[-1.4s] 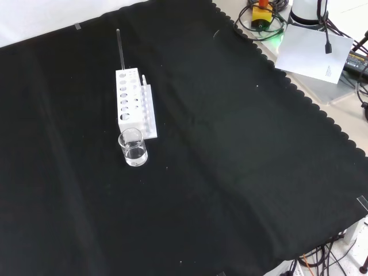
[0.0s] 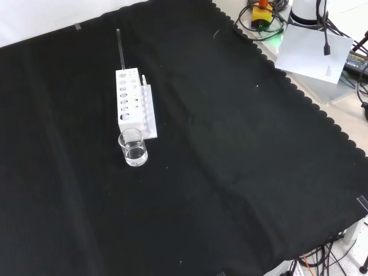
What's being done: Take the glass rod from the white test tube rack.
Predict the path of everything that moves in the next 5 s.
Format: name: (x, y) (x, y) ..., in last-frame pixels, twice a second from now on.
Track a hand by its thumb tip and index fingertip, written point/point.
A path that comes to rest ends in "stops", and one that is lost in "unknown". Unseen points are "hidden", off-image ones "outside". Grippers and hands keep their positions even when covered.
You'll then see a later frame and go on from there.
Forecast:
white robot hand: outside outside outside (127, 4)/(98, 0) (127, 10)/(101, 6) (128, 22)/(103, 19) (127, 33)/(104, 32) (126, 39)/(104, 38) (125, 40)/(107, 39) (124, 39)/(113, 40) (122, 39)/(113, 40)

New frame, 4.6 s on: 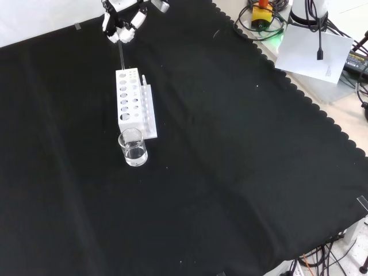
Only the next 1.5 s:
glass rod: (122, 61) (121, 61) (116, 50) (117, 39)
white robot hand: (124, 39)/(114, 40) (121, 39)/(113, 40) (116, 26)/(106, 26) (121, 12)/(111, 12)

